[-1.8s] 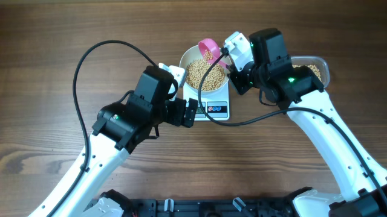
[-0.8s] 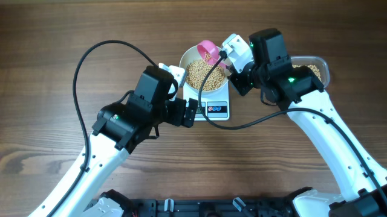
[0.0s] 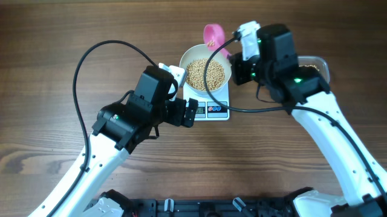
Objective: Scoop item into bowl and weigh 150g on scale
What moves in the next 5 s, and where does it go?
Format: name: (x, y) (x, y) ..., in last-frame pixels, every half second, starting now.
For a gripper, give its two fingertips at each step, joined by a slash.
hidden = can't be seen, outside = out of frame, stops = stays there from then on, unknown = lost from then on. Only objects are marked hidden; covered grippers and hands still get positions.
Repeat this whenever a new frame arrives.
pink plastic scoop: (218, 41) (235, 30) (236, 29) (242, 28) (269, 34) (316, 58) (321, 65) (322, 65) (310, 62) (299, 58) (265, 43)
robot's right gripper: (233, 57)/(234, 57) (251, 49)/(252, 49) (251, 49)/(251, 49) (251, 49)/(251, 49) (286, 51)/(286, 51) (325, 76)/(325, 76) (325, 84)/(325, 84) (325, 81)/(326, 81) (325, 80)/(326, 80) (303, 72)/(304, 72) (282, 40)/(282, 40)

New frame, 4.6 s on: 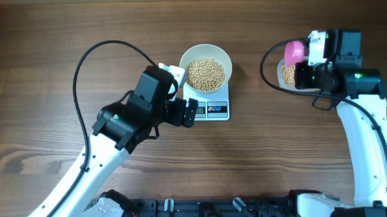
pink plastic scoop: (298, 58) (260, 40) (226, 38) (246, 44) (279, 47) (313, 51) (308, 70) (304, 79) (299, 81) stops
robot's right gripper: (303, 69)/(303, 69) (279, 41)/(279, 41) (241, 57)/(241, 57) (238, 53)/(238, 52) (271, 47)/(271, 47) (315, 69)/(316, 69) (311, 84)/(311, 84) (307, 82)/(309, 83) (300, 77)/(317, 85) (296, 72)/(325, 87) (312, 43)/(345, 58)

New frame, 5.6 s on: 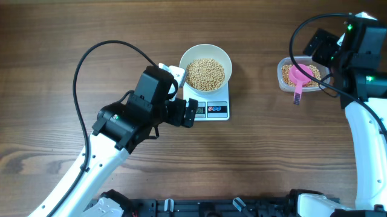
robot's right gripper: (317, 37)/(350, 52) (324, 38)/(358, 54) (324, 38)/(358, 54) (324, 38)/(358, 54) (324, 40)/(358, 56) (330, 57)/(367, 74) (329, 79)/(364, 95) (316, 99)/(350, 110) (301, 104)/(333, 109) (291, 105)/(324, 107) (285, 107)/(319, 109)

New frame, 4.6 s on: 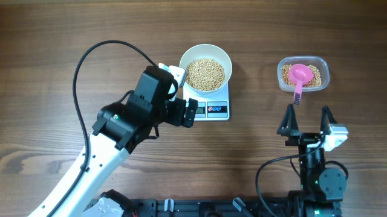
robot's right gripper: (290, 105)/(323, 106) (284, 109)/(317, 110) stops

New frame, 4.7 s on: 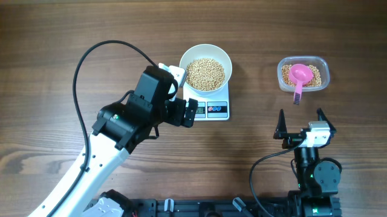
robot's left gripper: (166, 96)/(196, 106) (166, 96)/(196, 106) (163, 100)/(194, 110) (152, 106)/(184, 118) (132, 103)/(164, 110) (102, 111)/(137, 113) (98, 108)/(133, 111) (98, 107)/(134, 111) (93, 105)/(131, 108) (94, 105)/(131, 108) (89, 111)/(124, 108)

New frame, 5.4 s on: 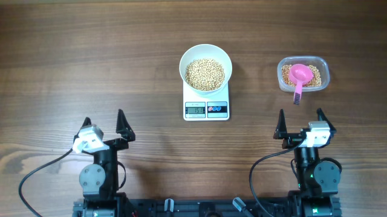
robot's left gripper: (89, 117)/(120, 110) (94, 117)/(126, 113) (97, 115)/(131, 115) stops

